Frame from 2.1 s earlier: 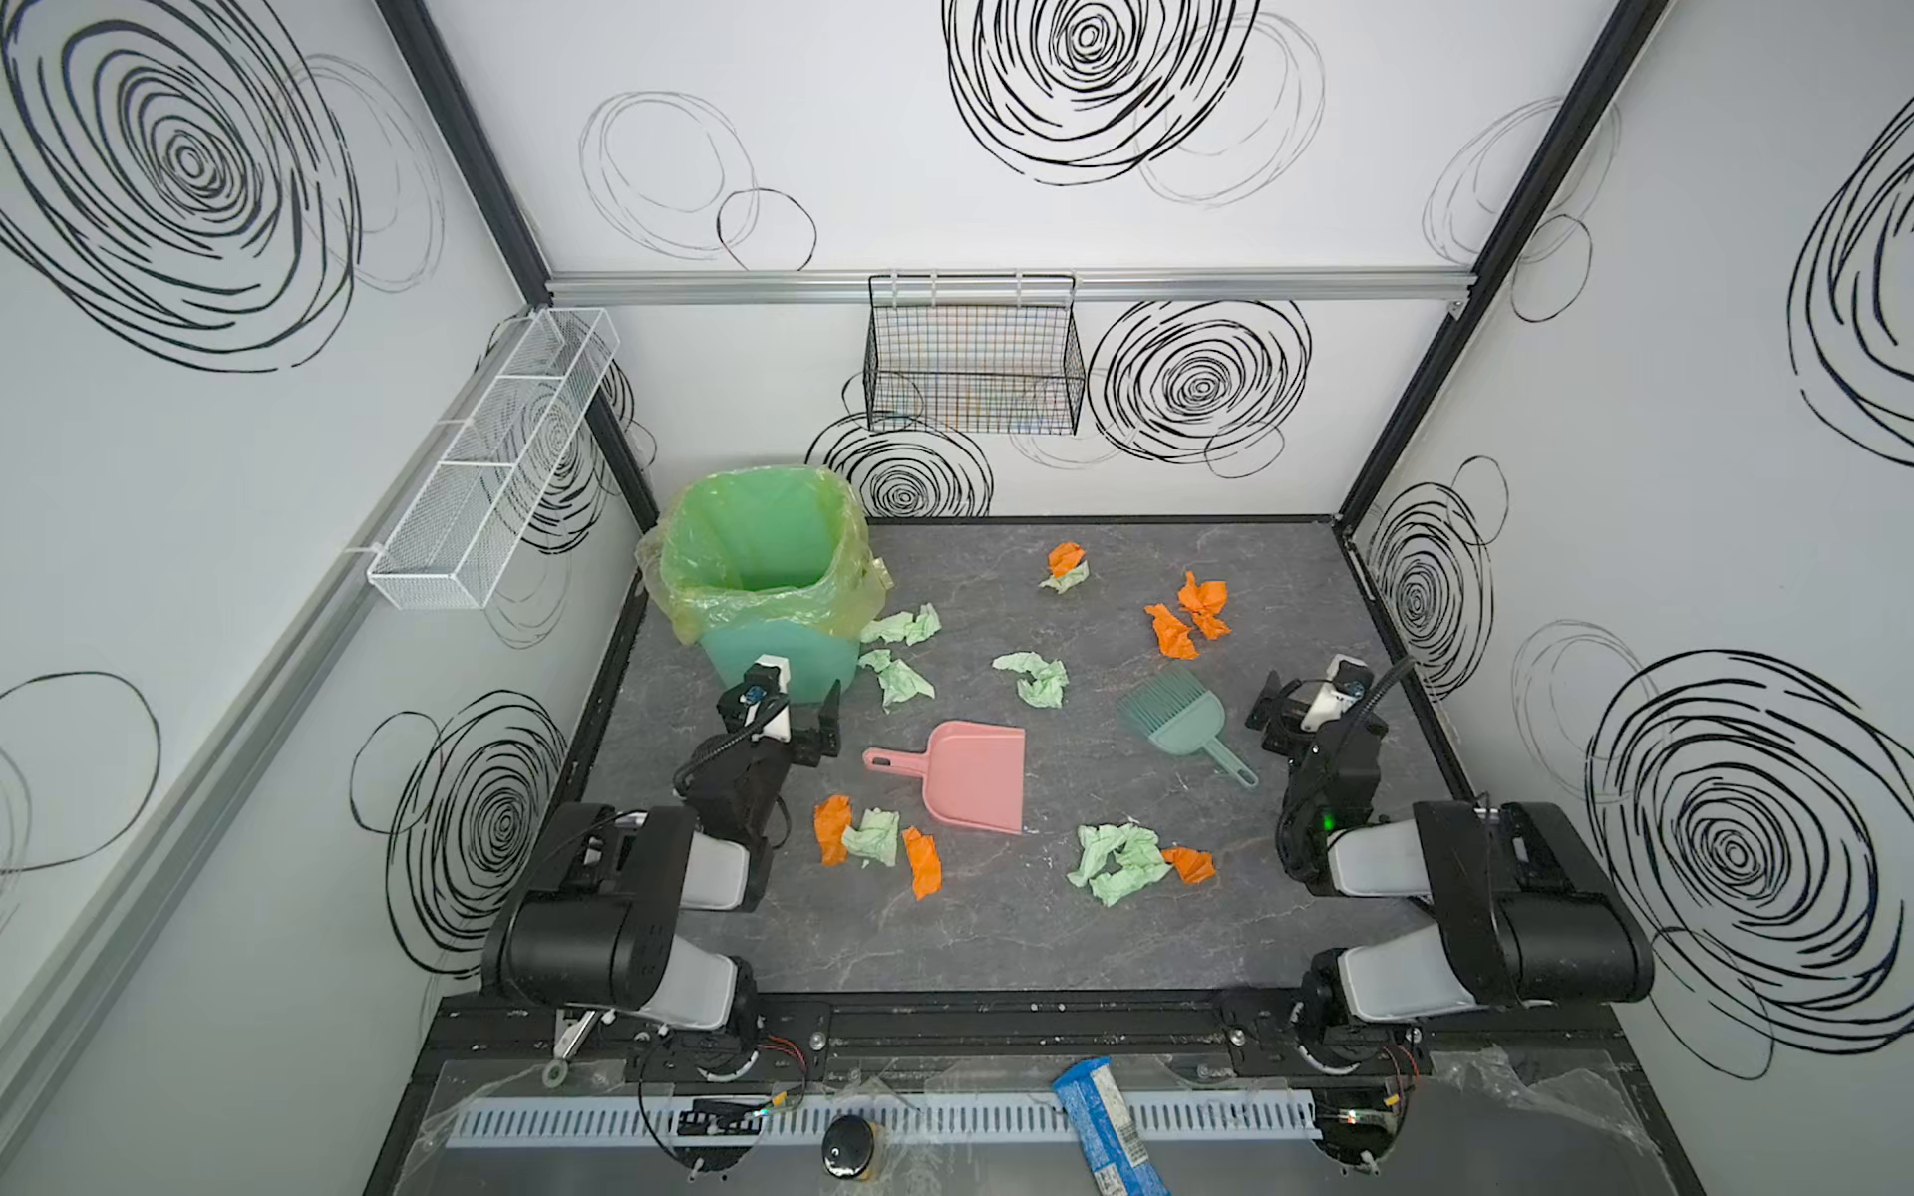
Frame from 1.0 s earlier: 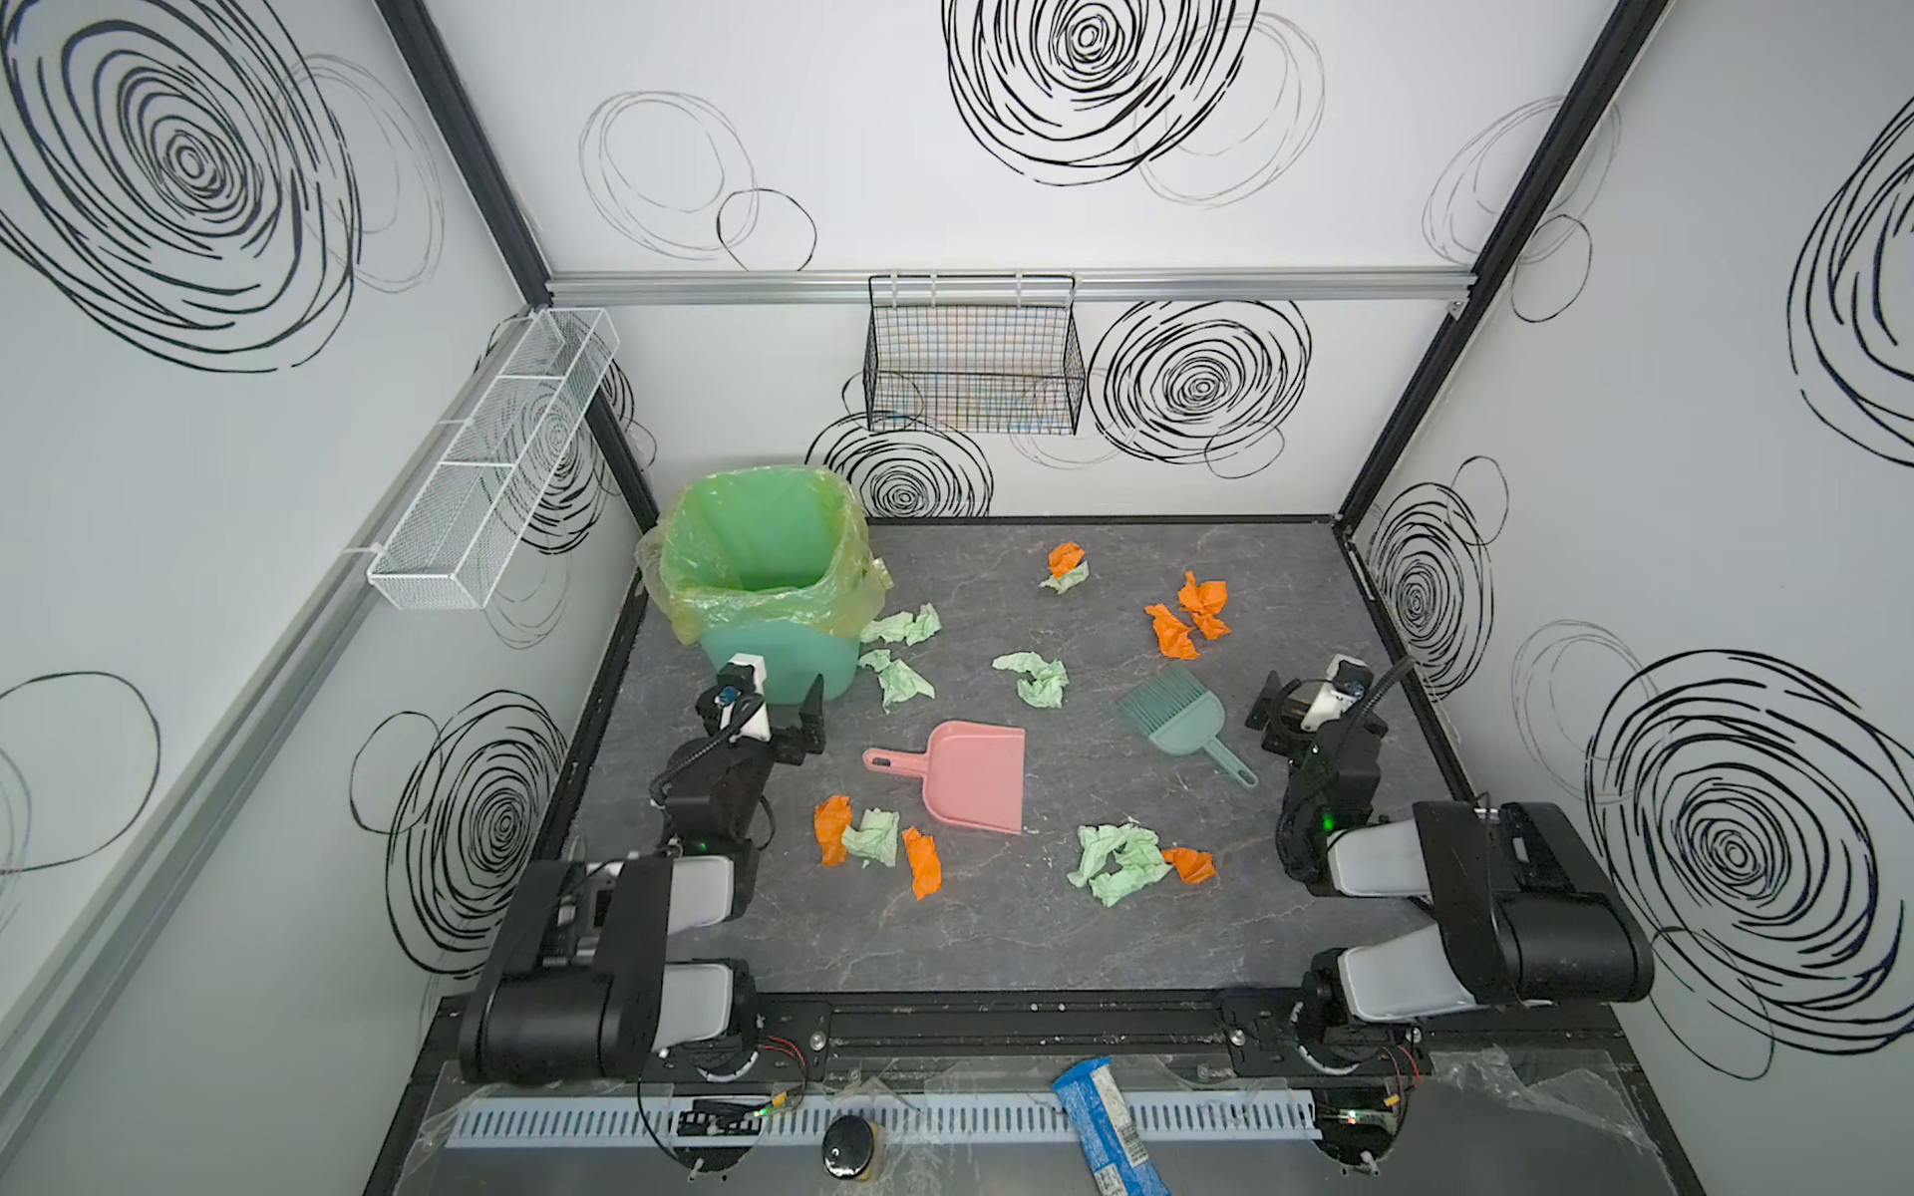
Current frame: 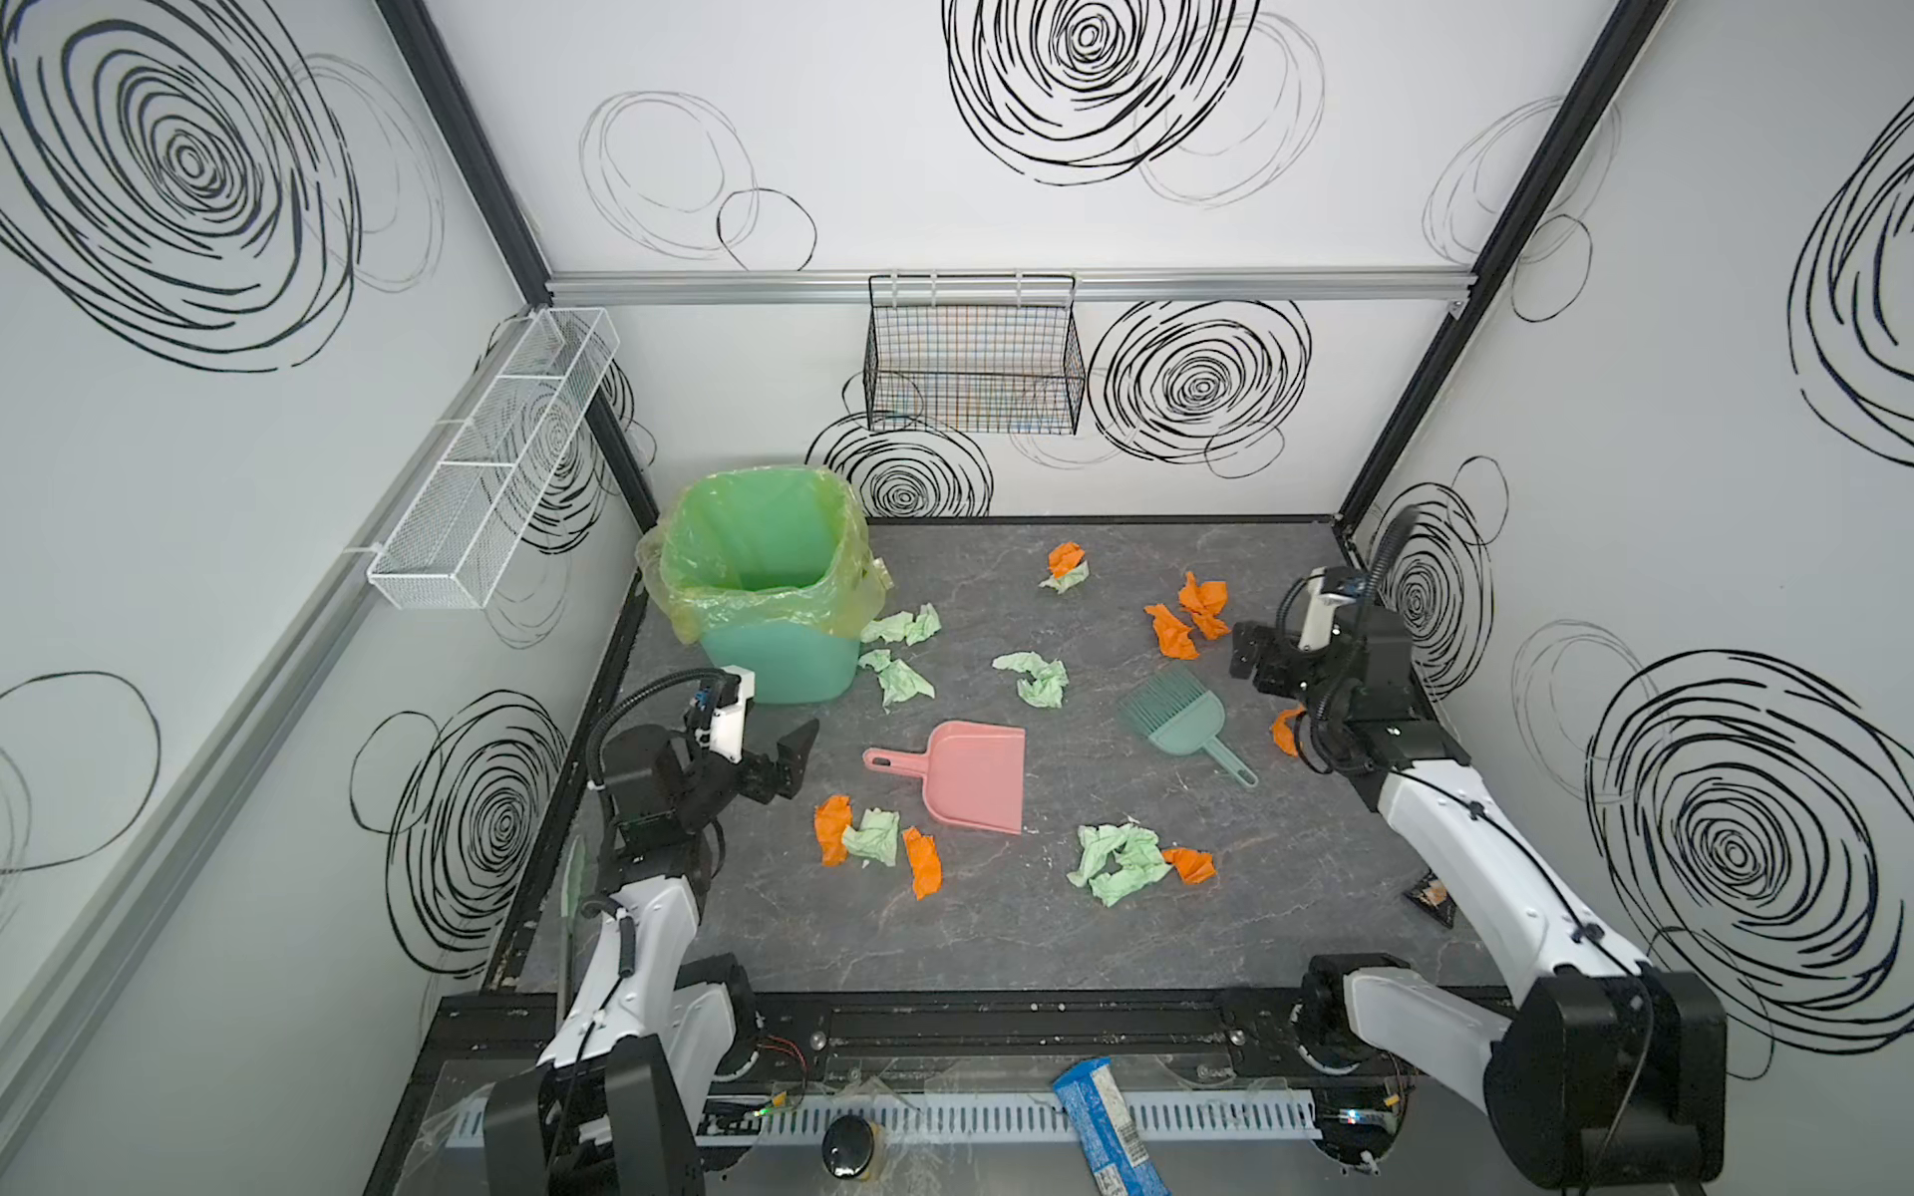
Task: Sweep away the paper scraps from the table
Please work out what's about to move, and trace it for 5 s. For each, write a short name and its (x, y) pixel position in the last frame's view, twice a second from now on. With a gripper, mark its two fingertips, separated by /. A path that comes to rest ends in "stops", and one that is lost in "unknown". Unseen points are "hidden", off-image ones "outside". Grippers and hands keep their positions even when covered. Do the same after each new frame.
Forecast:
teal hand brush: (1184, 721) (1184, 721) (1184, 721) (1184, 721) (1180, 721) (1160, 713) (1135, 701) (1083, 668) (1042, 642) stops
robot's left gripper: (749, 700)/(814, 723) (755, 705)/(818, 728) (758, 709)/(820, 731) (759, 711)/(820, 733) (759, 712)/(821, 733) (760, 713)/(821, 734) (781, 666)/(837, 715) (927, 682)/(958, 746) (978, 651)/(1006, 688) (1000, 635)/(1026, 665) (1009, 640)/(1027, 662)
robot's right gripper: (1236, 630)/(1307, 643) (1169, 749)/(1232, 751) (1176, 747)/(1242, 746) (1179, 757)/(1239, 750) (1175, 764)/(1214, 757) (1166, 764)/(1184, 761) (1156, 739)/(1169, 736) (1072, 710)/(1085, 704) (1052, 695)/(1066, 689) stops

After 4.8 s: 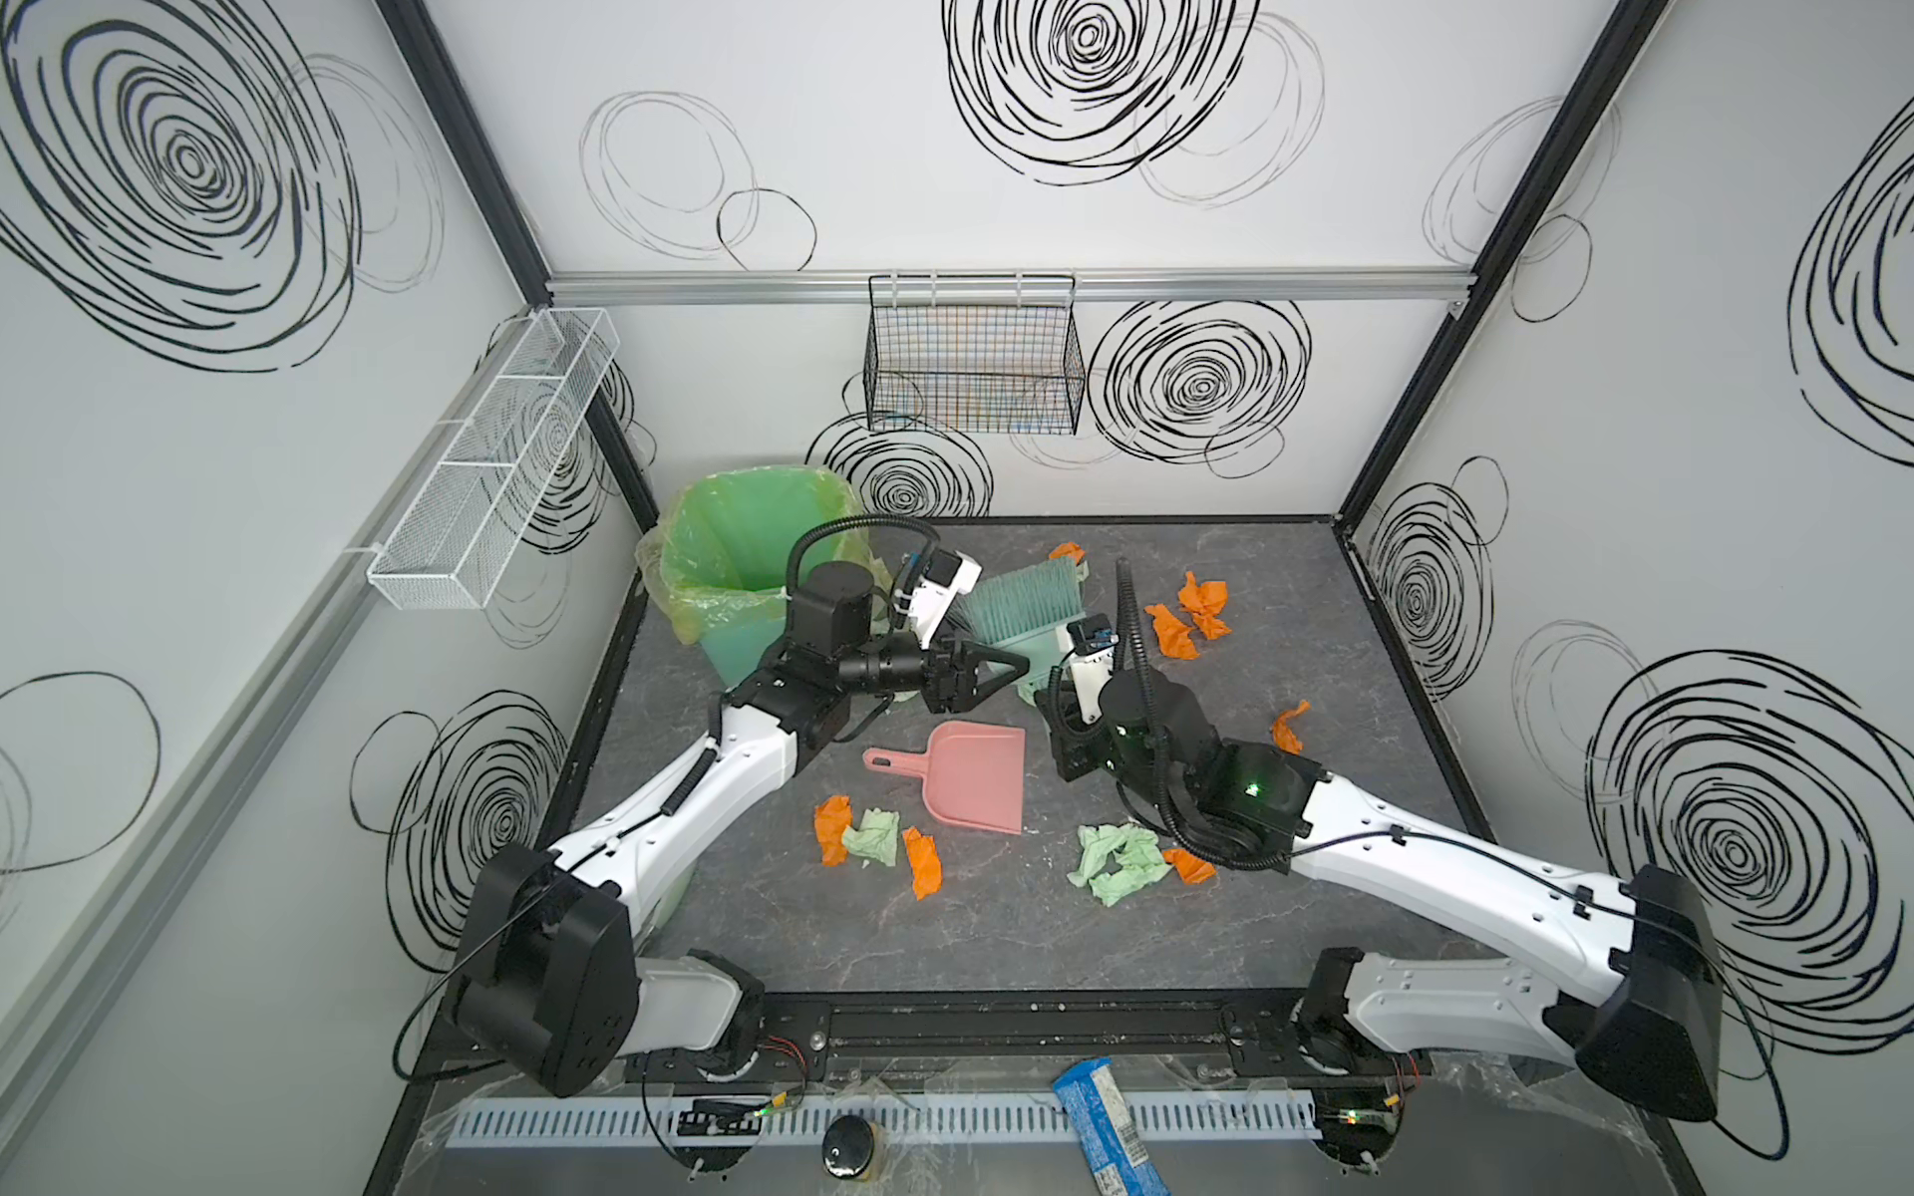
teal hand brush: (1035, 637) (1024, 641) (1004, 625) (967, 594) (939, 562) (927, 571) (915, 568) (919, 570) (921, 571) (966, 554) (1103, 589)
robot's left gripper: (1007, 639)/(1028, 664) (1013, 646)/(1023, 657) (1014, 650)/(1019, 655) (960, 607)/(963, 610) (938, 588)/(940, 590) (929, 591)/(931, 593) (921, 589)/(923, 591) (922, 590)/(924, 592) (926, 592)/(928, 594) (933, 610)/(965, 636) (888, 681)/(922, 750)
robot's right gripper: (1038, 696)/(1053, 690) (1029, 698)/(1043, 691) (1020, 698)/(1047, 686) (1069, 718)/(1095, 699) (1032, 694)/(1040, 674) (1010, 649)/(1010, 636) (978, 636)/(978, 631) (973, 632)/(973, 626) (975, 627)/(975, 625) (1013, 613)/(1014, 611) (1136, 640)/(1138, 641)

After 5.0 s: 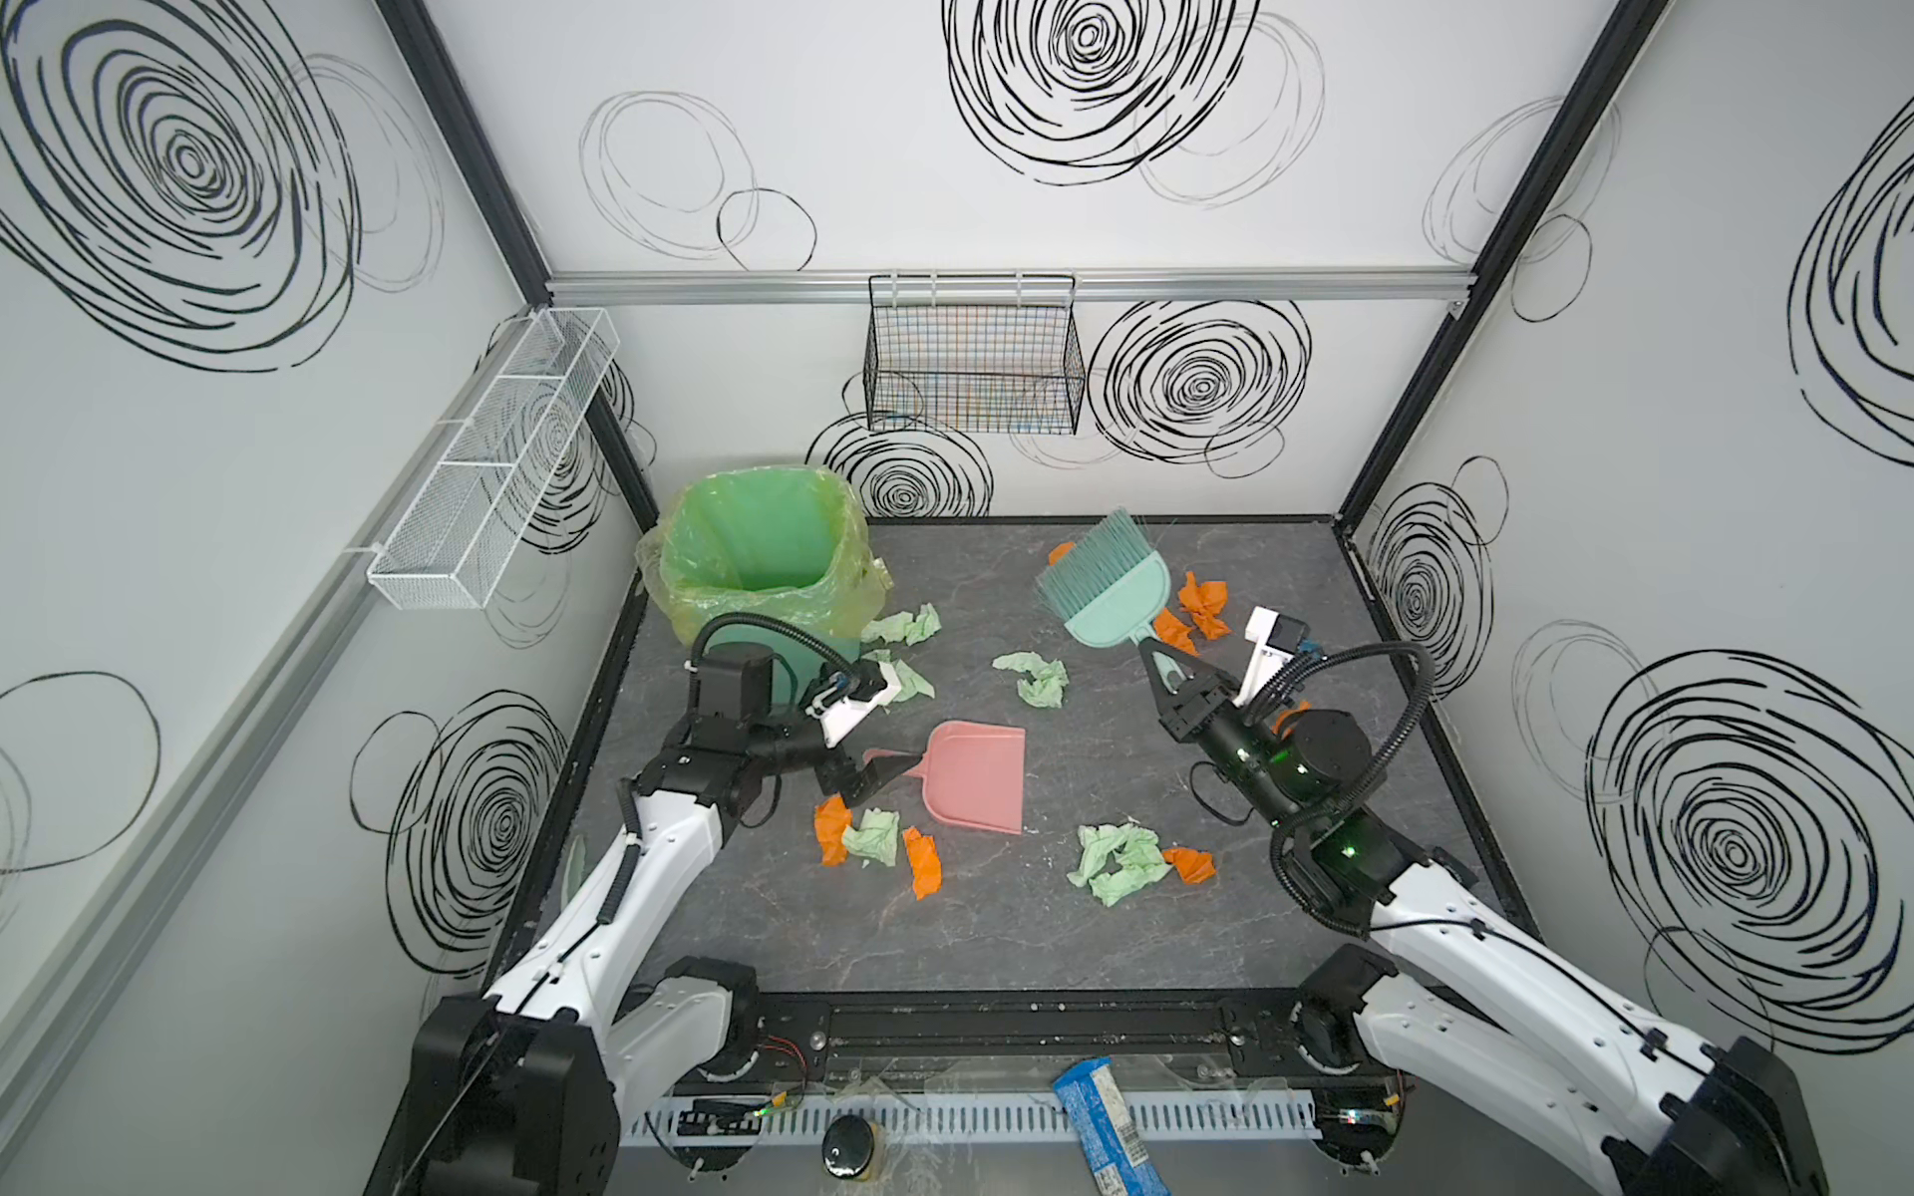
teal hand brush: (1113, 592) (1130, 643) (1127, 658) (1124, 667) stops
robot's left gripper: (886, 685)/(918, 756) (894, 728)/(899, 807) (907, 727)/(909, 806) (918, 730)/(917, 809) (911, 757)/(911, 833) (910, 744)/(916, 812) (914, 735)/(925, 796) (918, 736)/(929, 775) (916, 737)/(927, 791) (903, 738)/(910, 796) (894, 738)/(897, 781)
robot's right gripper: (1141, 645)/(1143, 645) (1167, 694)/(1169, 695) (1160, 705)/(1162, 706) (1157, 712)/(1159, 713) (1157, 718)/(1160, 719) stops

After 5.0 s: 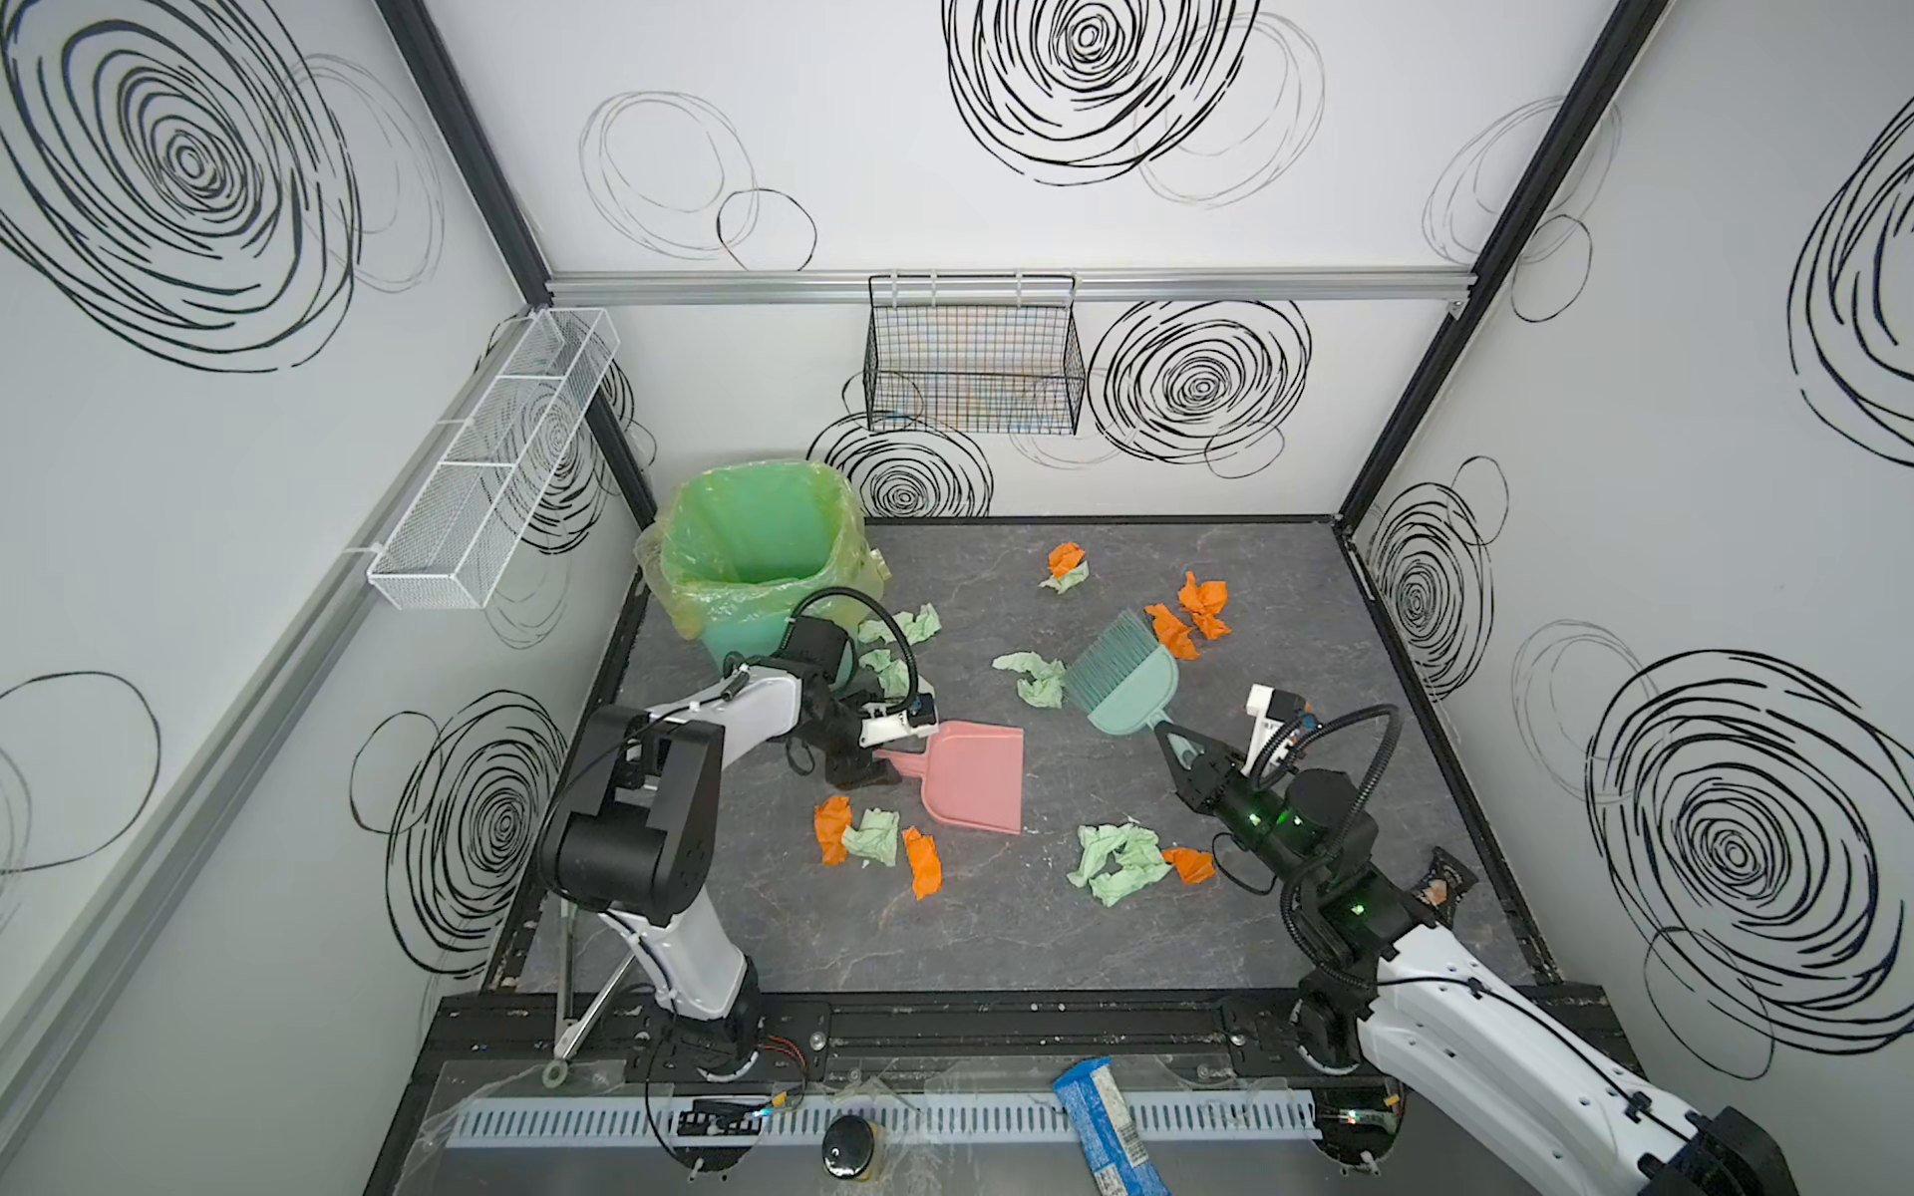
teal hand brush: (1128, 682) (1128, 682) (1121, 688) (1007, 600) (943, 604) (914, 641) (993, 683) (1044, 693) (949, 742) (885, 791) (882, 829)
pink dustpan: (960, 774) (963, 759) (942, 753) (882, 756) (855, 768) (843, 780) (841, 770) (840, 763) stops
green paper scrap: (900, 628) (900, 628) (900, 628) (900, 628) hidden (894, 646) (967, 685) (1027, 740) (1035, 747) (1035, 747) hidden
green paper scrap: (891, 670) (891, 670) (897, 676) (897, 676) (897, 677) (908, 688) (977, 740) (1002, 773) stops
green paper scrap: (1032, 679) (1032, 679) (1032, 679) (1032, 679) (1032, 679) (1036, 683) (1048, 680) (1091, 707) (1106, 703) (1119, 691) (1119, 691)
robot's left gripper: (894, 738)/(897, 781) (896, 753)/(897, 773) (868, 760)/(872, 781) (801, 778)/(810, 798) (776, 799)/(785, 819) (769, 812)/(777, 831) (767, 802)/(775, 821) (767, 796)/(775, 816) stops
robot's right gripper: (1159, 727)/(1162, 728) (1161, 727)/(1163, 728) (1151, 729)/(1154, 730) (1045, 624)/(1048, 625) (958, 613)/(960, 616) (948, 641)/(950, 644) (1025, 680)/(1028, 682) (1100, 699)/(1103, 701) (983, 743)/(987, 744) (910, 778)/(912, 779) (909, 810)/(913, 811)

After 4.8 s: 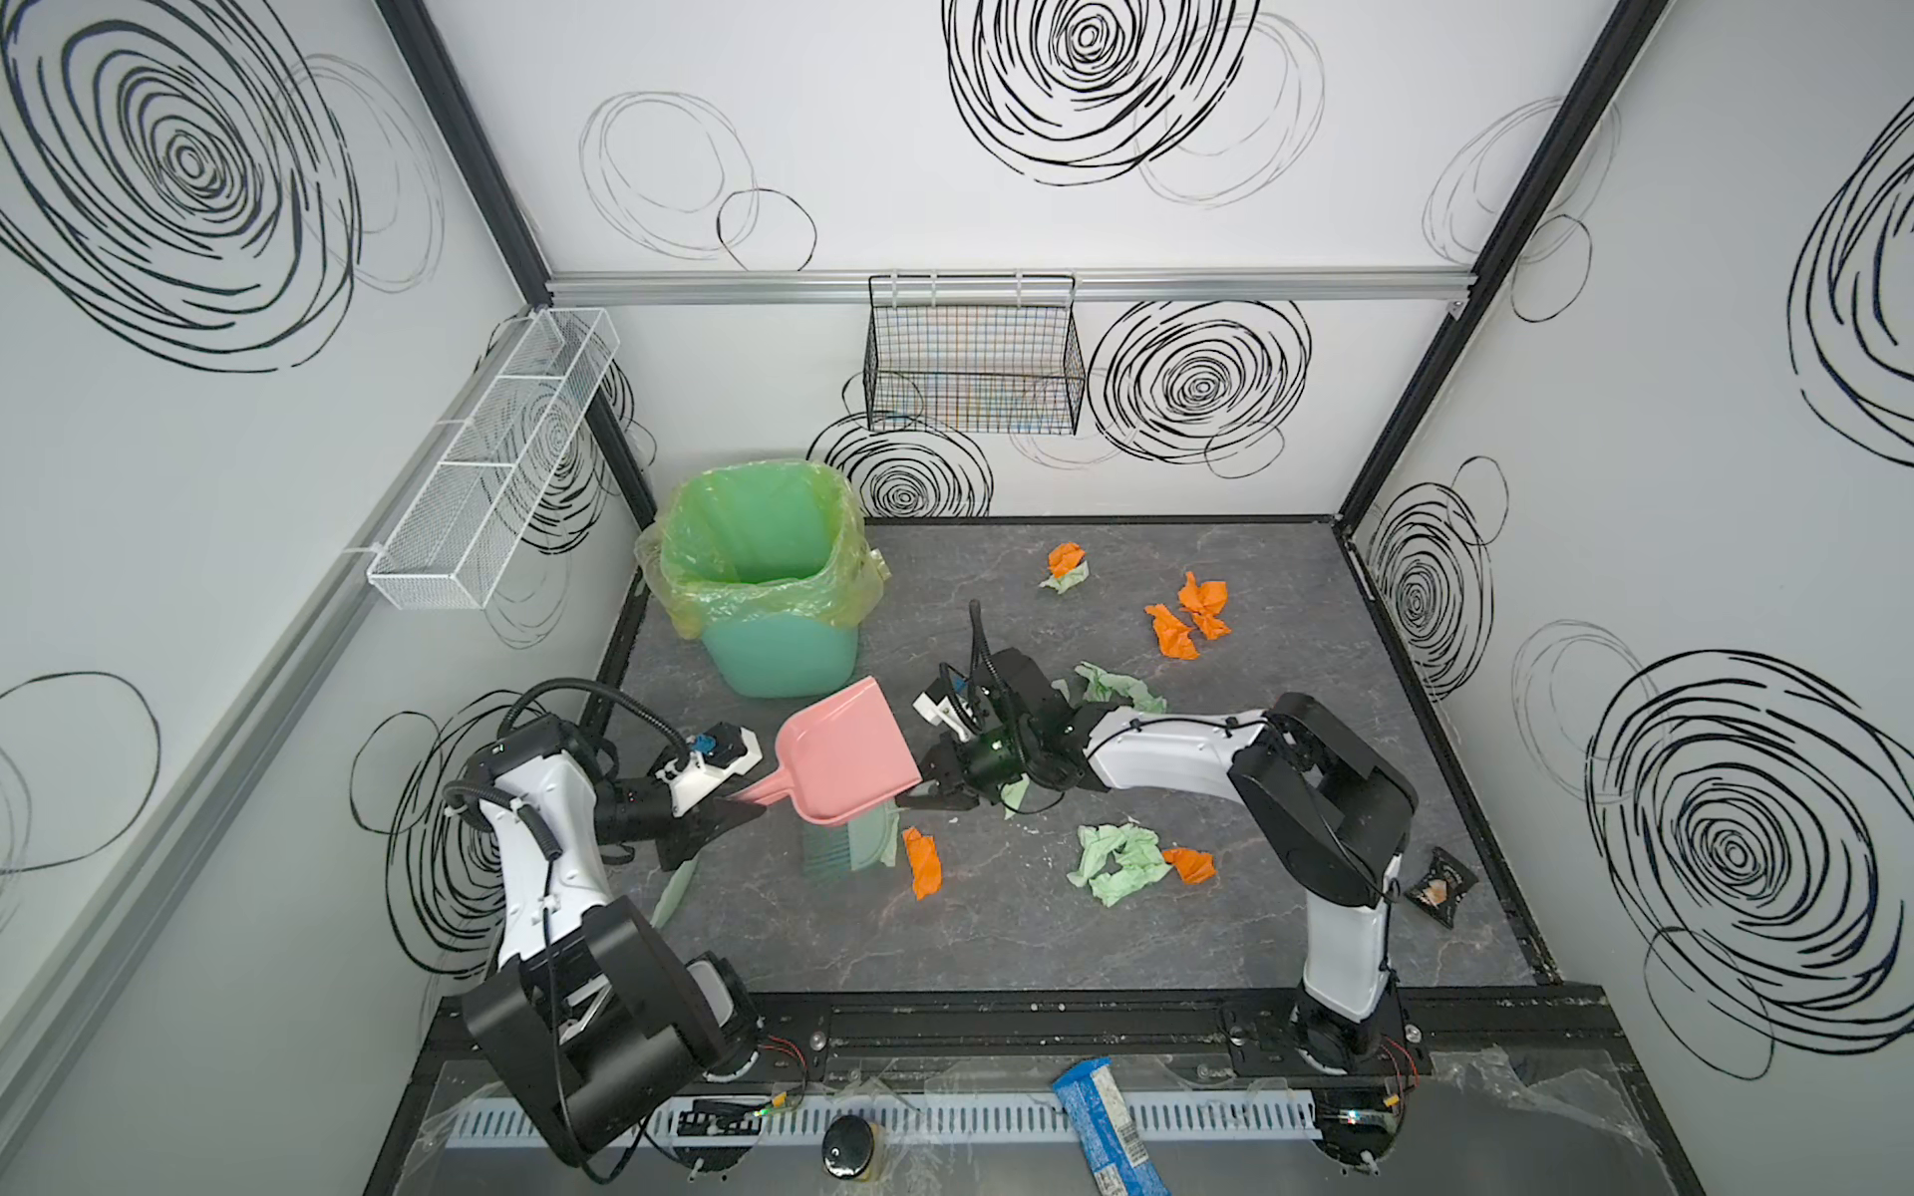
teal hand brush: (861, 825) (912, 834) (1029, 747) (1029, 688) (1040, 800) (1074, 751) (1101, 599) (1095, 539) (1080, 558) (1077, 618) (1099, 670)
pink dustpan: (834, 753) (834, 756) (837, 768) (861, 783) (859, 786) (860, 794) stops
green paper scrap: hidden hidden (1068, 685) (1077, 679) (1077, 676) (1077, 676) (1077, 676) (1077, 676) (1077, 676) (1077, 701) (1073, 726)
green paper scrap: (1011, 777) hidden (1077, 727) (1080, 727) (1077, 727) (1077, 727) (1077, 727) (1077, 727) (1077, 727) (1077, 733) (1089, 771)
green paper scrap: (870, 840) hidden (1053, 762) (1074, 759) (1074, 759) (1076, 759) (1077, 759) (1077, 759) (1077, 759) (1077, 759) (1085, 797)
orange paper scrap: hidden (864, 825) (990, 739) (1032, 733) stops
orange paper scrap: (924, 864) (963, 867) (1014, 849) (1014, 849) (1012, 842) (1031, 792) (1041, 768) stops
robot's left gripper: (755, 791)/(762, 812) (754, 791)/(761, 813) (759, 801)/(765, 822) (784, 805)/(789, 826) (780, 806)/(785, 827) (783, 816)/(788, 837) stops
robot's right gripper: (900, 799)/(902, 801) (954, 811)/(958, 811) (1058, 740)/(1062, 740) (1065, 689)/(1069, 688) (1072, 830)/(1076, 829) (1104, 754)/(1109, 753) (1133, 588)/(1138, 586) (1129, 559)/(1132, 555) (1096, 543)/(1098, 539) (1077, 608)/(1078, 604) (1087, 690)/(1088, 685)

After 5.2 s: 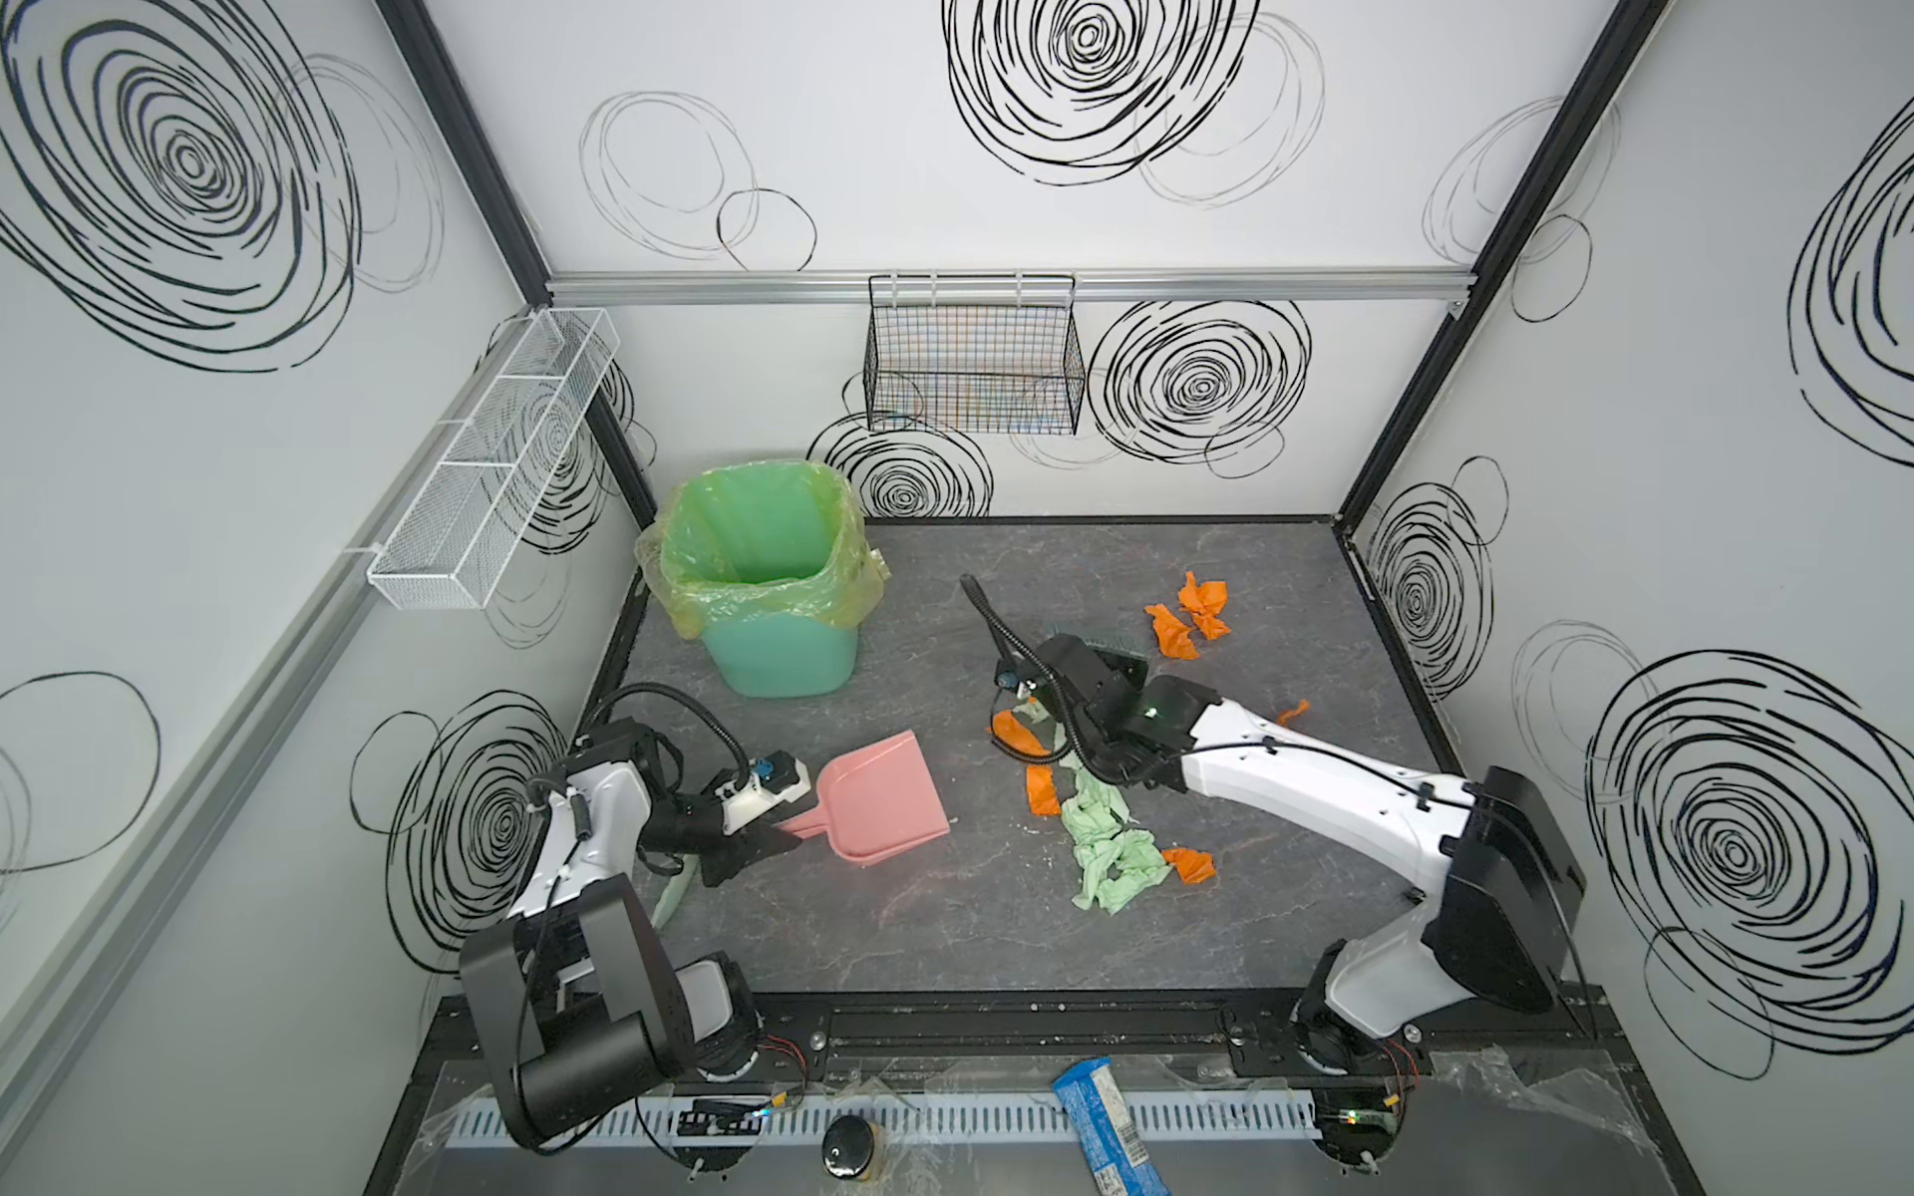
teal hand brush: (1110, 685) (1222, 589) (1196, 600) (1157, 679) (1177, 657) (1199, 682) (1154, 718) (1070, 723) (1051, 721) (1119, 693) (1178, 725)
pink dustpan: (870, 801) (876, 799) (876, 810) (882, 808) (905, 763) (921, 753) (952, 753) (976, 751) (986, 748) (996, 750) (1005, 720)
green paper scrap: (1071, 733) (1068, 730) (1068, 730) (1068, 735) (1068, 733) (1068, 733) (1068, 735) (1020, 741) (1006, 758) (1009, 752) (1017, 720)
green paper scrap: (1095, 789) (1095, 784) (1095, 783) (1092, 789) (1092, 789) (1092, 789) (1094, 792) (1061, 770) (1042, 774) (1043, 772) (1052, 740)
green paper scrap: hidden (1128, 724) (1128, 724) (1125, 743) (1133, 775) (1133, 777) stops
small green paper scrap: hidden (1047, 706) (1047, 706) (1041, 708) (1046, 709) (1047, 709) (1052, 709) (997, 720) hidden (978, 733) (986, 704)
orange paper scrap: (1020, 736) (1020, 738) (1020, 739) (1020, 739) (1017, 739) (1017, 739) (1031, 739) (998, 755) (971, 754) (978, 758) (985, 730)
orange paper scrap: (1041, 786) (1041, 786) (1041, 786) (1041, 789) (1041, 792) (1041, 792) (1041, 795) (1052, 801) (1030, 818) (1036, 822) (1005, 801)
orange paper scrap: hidden (1050, 682) (1050, 682) (1047, 682) (1049, 682) (1050, 682) (1053, 685) (994, 690) hidden (999, 685) (1003, 661)
orange paper scrap: (1169, 631) (1169, 631) hidden hidden (1106, 694) (1106, 694) hidden hidden hidden (1008, 712) (1019, 665)
orange paper scrap: (1205, 604) hidden hidden (1139, 673) (1139, 695) (1139, 697) hidden hidden hidden (1041, 718) (1052, 679)
robot's left gripper: (794, 825)/(798, 845) (798, 820)/(802, 842) (799, 830)/(803, 851) (804, 820)/(807, 841) (833, 757)/(835, 778) (855, 746)/(857, 766) (885, 749)/(886, 769) (911, 739)/(912, 759) (917, 734)/(917, 753) (925, 742)/(926, 761) (931, 712)/(933, 732)
robot's right gripper: (1105, 669)/(1107, 664) (1238, 584)/(1242, 580) (1215, 614)/(1218, 611) (1181, 685)/(1184, 681) (1190, 652)/(1195, 649) (1196, 696)/(1201, 695) (1148, 721)/(1153, 719) (1074, 733)/(1079, 730) (1043, 739)/(1048, 737) (1107, 691)/(1112, 690) (1204, 746)/(1210, 745)

